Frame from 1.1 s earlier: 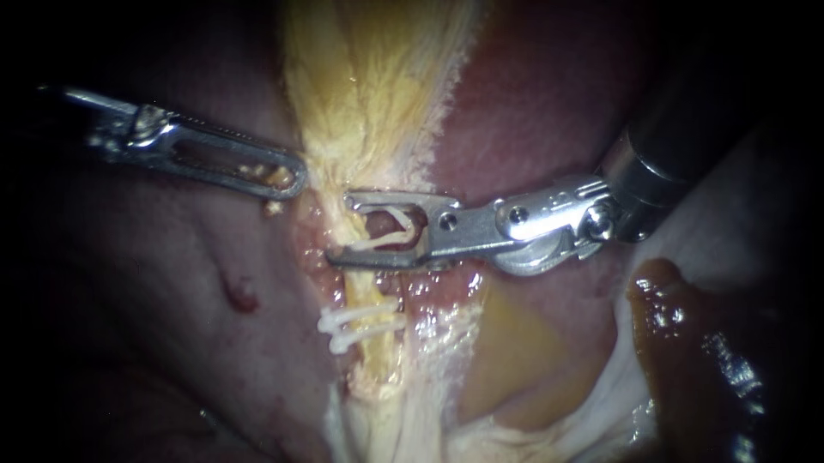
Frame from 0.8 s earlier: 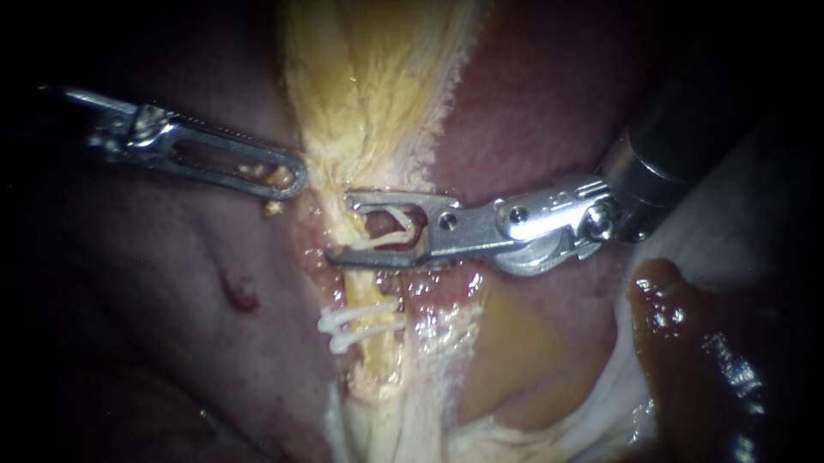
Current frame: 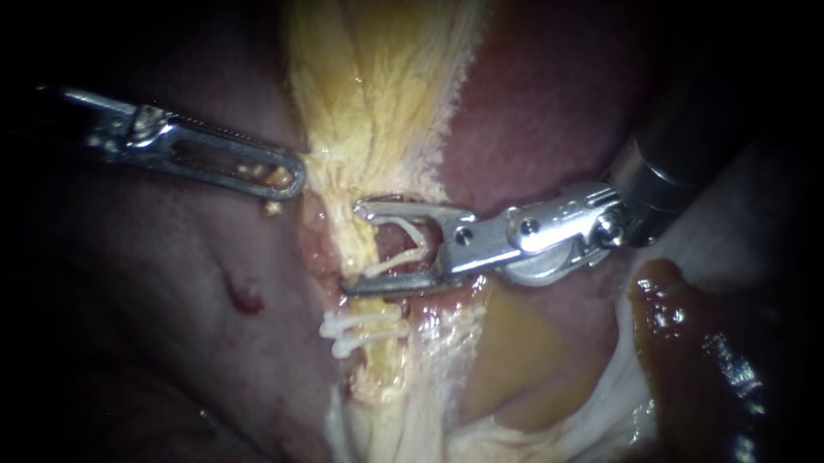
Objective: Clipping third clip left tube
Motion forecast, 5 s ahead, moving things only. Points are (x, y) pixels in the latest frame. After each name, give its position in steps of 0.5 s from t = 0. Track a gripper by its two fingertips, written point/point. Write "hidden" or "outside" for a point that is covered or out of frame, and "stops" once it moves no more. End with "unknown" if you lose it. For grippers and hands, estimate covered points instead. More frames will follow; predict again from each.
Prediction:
white surgical clip: (395, 244) (409, 269) (416, 287) (425, 279) (410, 284) (367, 298) (340, 309) (341, 291) (346, 271) (351, 263) (357, 266)
right gripper: (355, 208)/(341, 287) (372, 236)/(361, 313) (381, 256)/(373, 331) (384, 251)/(383, 321) (370, 255)/(368, 328) (322, 271)/(324, 343) (291, 287)/(302, 355) (292, 270)/(302, 336) (296, 249)/(305, 314) (300, 241)/(309, 307) (306, 244)/(315, 309)

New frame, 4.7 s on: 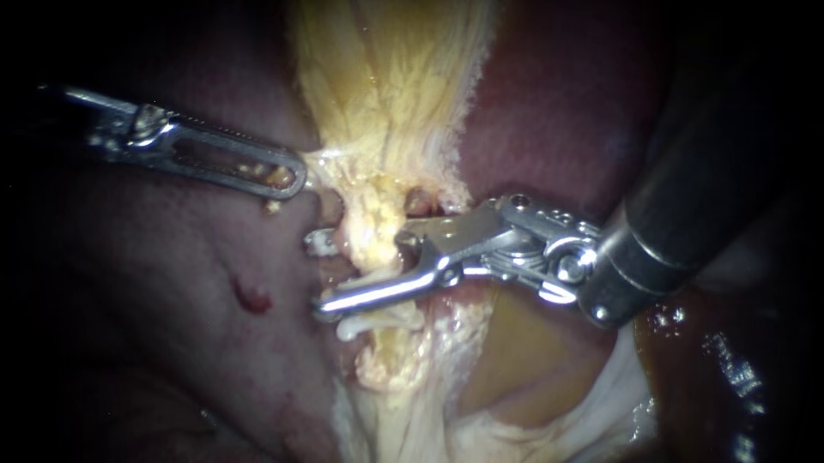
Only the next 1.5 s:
right gripper: (305, 243)/(314, 311) (307, 245)/(315, 308) (307, 259)/(310, 283) (310, 263)/(311, 280)

